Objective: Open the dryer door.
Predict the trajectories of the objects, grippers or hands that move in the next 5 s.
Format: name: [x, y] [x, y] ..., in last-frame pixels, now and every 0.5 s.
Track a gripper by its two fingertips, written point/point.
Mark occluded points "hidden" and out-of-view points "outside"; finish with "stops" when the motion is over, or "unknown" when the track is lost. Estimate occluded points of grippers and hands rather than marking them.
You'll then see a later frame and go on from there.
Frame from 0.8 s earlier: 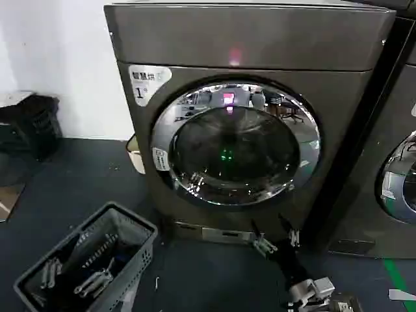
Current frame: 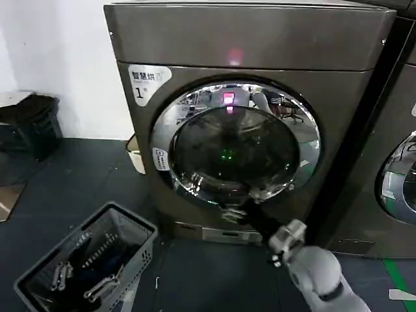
round chrome and glass dryer door: [235, 144] [235, 144] [235, 144] [235, 146] [233, 154] [233, 169] [240, 188] [247, 201] [252, 207] [283, 207] [333, 204]
robot's left gripper: [102, 246]/[134, 254] [104, 248]/[136, 257] [105, 247]/[137, 257] [99, 246]/[131, 254] [84, 232]/[115, 239] [60, 201]/[90, 206] [94, 186]/[117, 194] [161, 189]/[177, 201] [216, 194]/[229, 212] [255, 210]/[268, 233] [301, 210]/[314, 236]
robot's right gripper: [211, 197]/[231, 182] [174, 190]/[191, 173] [160, 172]/[177, 156] [152, 179]/[167, 162] [154, 211]/[166, 190] [167, 260]/[171, 229] [197, 295]/[194, 256] [256, 266]/[262, 233] [373, 219]/[402, 207] outside outside

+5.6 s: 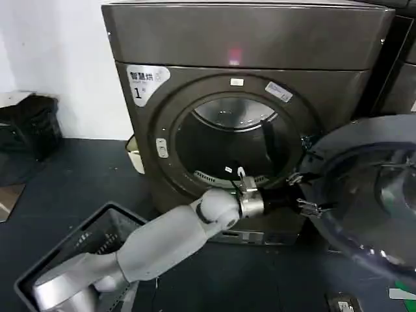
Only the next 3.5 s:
round chrome and glass dryer door: [392, 201] [393, 209] [393, 213] stops
robot's left gripper: [331, 190]/[347, 216] [315, 178]/[332, 204] [265, 188]/[278, 215] [188, 209]/[198, 232] [110, 240]/[114, 265] [58, 246]/[56, 273] [51, 247]/[49, 273] [53, 251]/[49, 278]

